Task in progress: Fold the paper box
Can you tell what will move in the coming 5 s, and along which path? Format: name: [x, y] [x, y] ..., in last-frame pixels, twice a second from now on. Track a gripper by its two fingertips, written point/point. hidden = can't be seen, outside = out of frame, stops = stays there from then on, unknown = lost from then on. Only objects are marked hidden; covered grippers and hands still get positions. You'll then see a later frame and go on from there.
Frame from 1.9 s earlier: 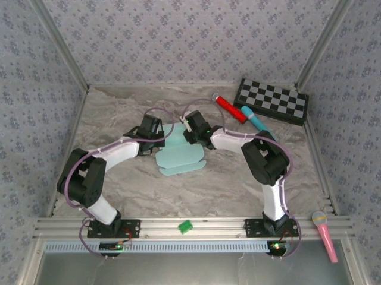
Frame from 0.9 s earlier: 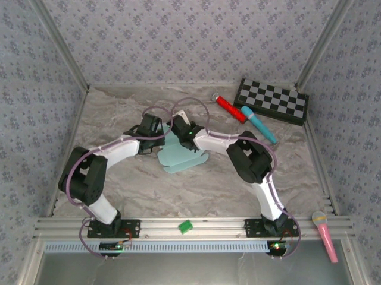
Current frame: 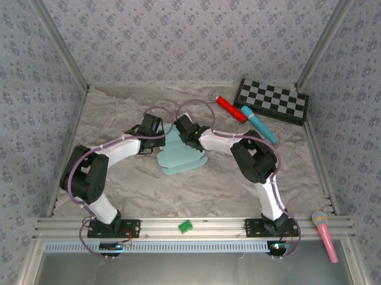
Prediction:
mint green paper box: [179, 148] [179, 149] [181, 148] [181, 147] [181, 148] [181, 148] [182, 147] [186, 143] [190, 140] [186, 142] [182, 144]
robot's left gripper: [158, 139]/[159, 139] [159, 139]/[160, 139] [160, 137]/[161, 137] [161, 138]/[162, 138] [161, 138]/[162, 138] [161, 138]/[162, 138] [162, 137]/[163, 136] [165, 136]/[166, 136] [172, 152]/[173, 151] [177, 163]/[179, 159] [173, 164]/[178, 145]
robot's right gripper: [189, 134]/[196, 130] [191, 134]/[195, 132] [194, 130]/[198, 128] [195, 130]/[198, 129] [194, 132]/[199, 130] [192, 133]/[199, 130] [187, 139]/[199, 133] [200, 127]/[214, 122] [231, 122]/[246, 121] [229, 126]/[244, 126] [224, 127]/[238, 127]

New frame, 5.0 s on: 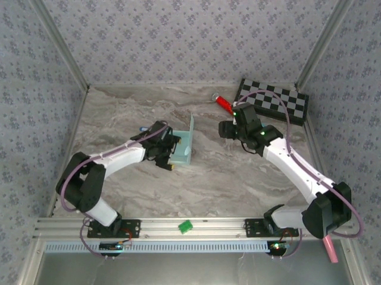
mint green paper box: [182, 144] [182, 144] [182, 144] [183, 144] [188, 141] [190, 140] stops
robot's left gripper: [173, 164]/[178, 145] [150, 142]/[162, 133] [150, 151]/[154, 150] [159, 156]/[162, 156] [174, 164]/[176, 164] [159, 145]/[165, 144] [148, 137]/[152, 136] [162, 147]/[165, 146] [166, 154]/[169, 153] [151, 145]/[160, 143] [155, 134]/[166, 134]
robot's right gripper: [223, 127]/[238, 127] [215, 131]/[228, 130] [211, 134]/[223, 133] [201, 135]/[210, 134] [192, 127]/[200, 127] [221, 118]/[230, 120] [216, 148]/[225, 148] [209, 138]/[217, 138] [206, 133]/[214, 134] [210, 133]/[220, 133] [210, 141]/[220, 141]

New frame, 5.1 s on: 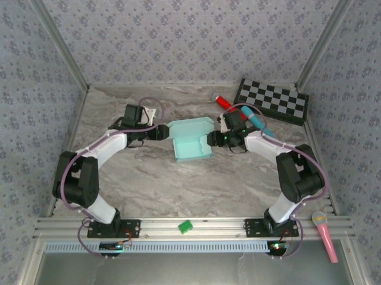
mint green paper box: [191, 138] [191, 138] [192, 136] [193, 132] [194, 133] stops
robot's left gripper: [157, 132]/[168, 132] [165, 128]/[170, 129] [168, 127]/[173, 128] [170, 131]/[171, 131] [173, 134]/[173, 134] stops

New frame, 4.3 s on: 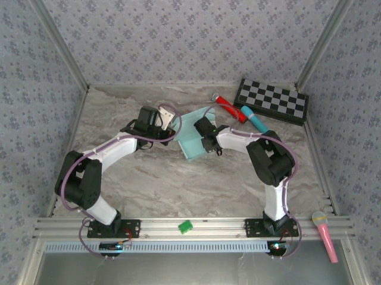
robot's left gripper: [173, 133]/[173, 133] [173, 133]/[174, 133] [175, 134]/[175, 134] [175, 134]/[175, 134] [174, 134]/[174, 134] [174, 134]/[175, 134] [176, 130]/[177, 131] [170, 124]/[179, 132] [134, 116]/[149, 118] [130, 124]/[140, 123] [138, 123]/[146, 124]
robot's right gripper: [215, 144]/[218, 143] [212, 143]/[220, 142] [212, 137]/[221, 136] [212, 138]/[217, 137] [212, 138]/[215, 137] [210, 138]/[219, 137] [213, 139]/[225, 138] [218, 140]/[230, 140] [222, 139]/[234, 140] [224, 141]/[236, 141] [225, 140]/[237, 141]

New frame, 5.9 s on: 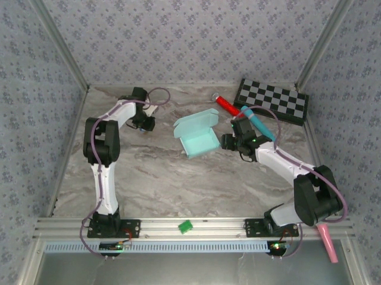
small blue USB stick: [144, 129] hidden hidden [171, 134] [184, 140] [195, 139] [194, 142] stops
robot's left gripper: [148, 128]/[151, 129] [146, 129]/[146, 129] [150, 126]/[150, 126] [168, 132]/[168, 132] [184, 136]/[184, 136] [194, 137]/[194, 137] [190, 141]/[192, 141] [181, 139]/[187, 141] [164, 123]/[174, 126] [148, 119]/[161, 123] [159, 116]/[168, 122]
robot's right gripper: [225, 141]/[237, 141] [225, 141]/[237, 141] [228, 143]/[235, 144] [222, 143]/[227, 143] [213, 147]/[218, 147] [214, 147]/[220, 147] [216, 148]/[222, 148] [216, 148]/[222, 148] [220, 139]/[227, 139] [219, 124]/[229, 120] [213, 122]/[220, 116]

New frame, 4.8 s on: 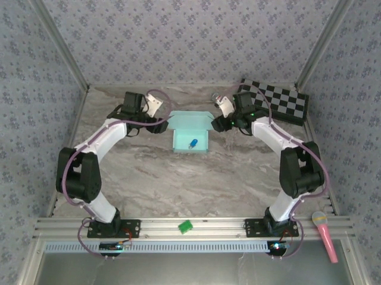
robot's left gripper: [154, 118]/[165, 124] [162, 118]/[169, 123] [169, 120]/[174, 124] [172, 124]/[175, 126] [171, 123]/[174, 125] [171, 123]/[173, 124] [172, 124]/[174, 125] [171, 126]/[174, 127] [170, 123]/[174, 124] [172, 125]/[174, 126] [172, 128]/[174, 128]
robot's right gripper: [214, 123]/[222, 118] [212, 124]/[218, 118] [211, 123]/[216, 119] [210, 124]/[213, 122] [211, 124]/[214, 122] [210, 124]/[213, 122] [209, 124]/[211, 123] [209, 128]/[211, 127] stops

